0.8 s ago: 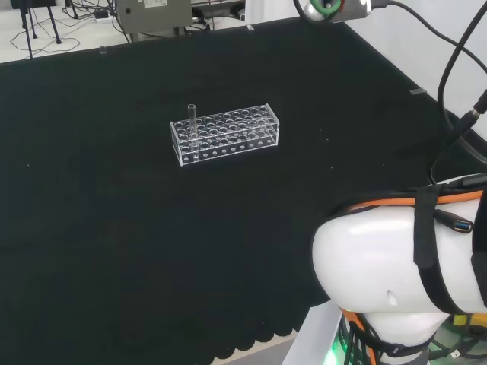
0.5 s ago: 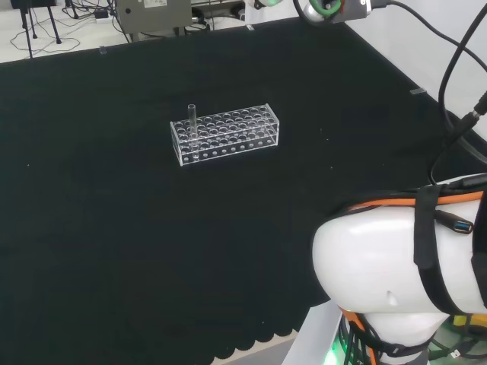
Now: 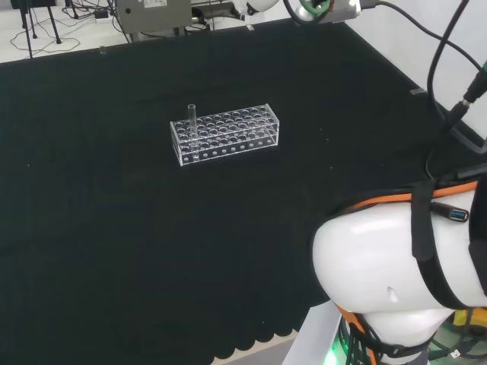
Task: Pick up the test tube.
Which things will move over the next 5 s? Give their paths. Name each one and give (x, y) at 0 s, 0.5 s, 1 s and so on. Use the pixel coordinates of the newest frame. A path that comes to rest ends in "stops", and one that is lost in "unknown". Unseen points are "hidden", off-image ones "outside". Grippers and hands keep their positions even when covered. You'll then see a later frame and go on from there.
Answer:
robot's hand: outside outside (222, 0) (211, 19) (203, 37) (199, 49) (193, 64) (191, 82) (196, 98) (196, 110) (196, 115)

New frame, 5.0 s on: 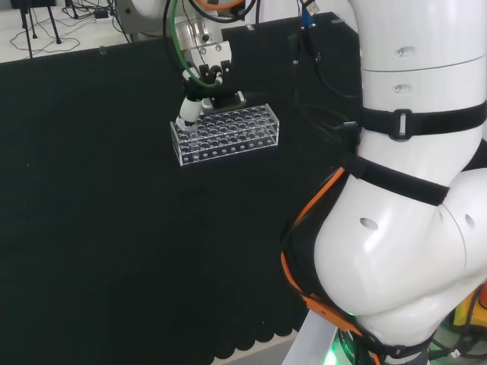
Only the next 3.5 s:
clear test tube: (194, 132) (194, 132) (195, 131) (195, 125) (194, 117) (196, 108) (199, 95) (199, 86)
robot's hand: (196, 115) (195, 115) (200, 112) (199, 106) (199, 103) (201, 90) (205, 76) (205, 62)

